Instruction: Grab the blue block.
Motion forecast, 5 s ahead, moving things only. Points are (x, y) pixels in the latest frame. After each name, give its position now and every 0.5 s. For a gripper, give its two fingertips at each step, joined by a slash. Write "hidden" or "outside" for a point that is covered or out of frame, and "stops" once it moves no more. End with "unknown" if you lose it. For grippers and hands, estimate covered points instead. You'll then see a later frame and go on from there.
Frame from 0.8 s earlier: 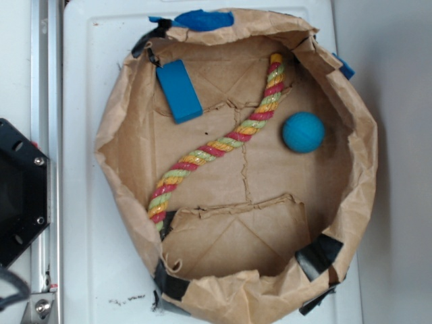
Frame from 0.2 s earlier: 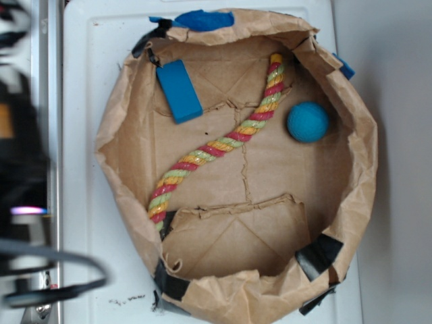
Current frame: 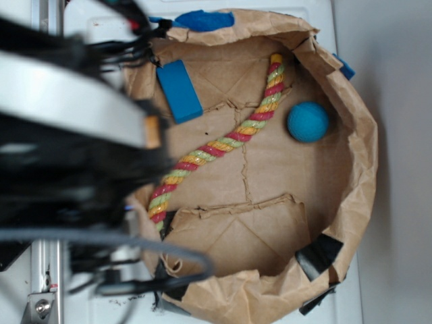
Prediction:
robot's right gripper: (119, 128)/(124, 228) (218, 117)/(189, 197) (221, 118)/(175, 188) (236, 113)/(190, 176) (244, 103)/(194, 152) (238, 100)/(188, 138) (234, 104)/(182, 137) (226, 108)/(173, 138) (221, 98)/(167, 126) (219, 87)/(168, 115) (218, 95)/(167, 121)

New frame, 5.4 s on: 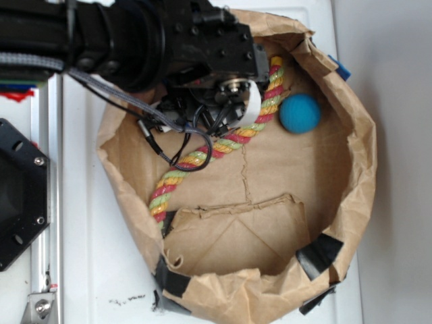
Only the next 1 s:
blue ball: (300, 113) (300, 109) (306, 102)
robot's right gripper: (221, 102)/(177, 124) (218, 102)/(182, 121) (215, 110)/(177, 133)

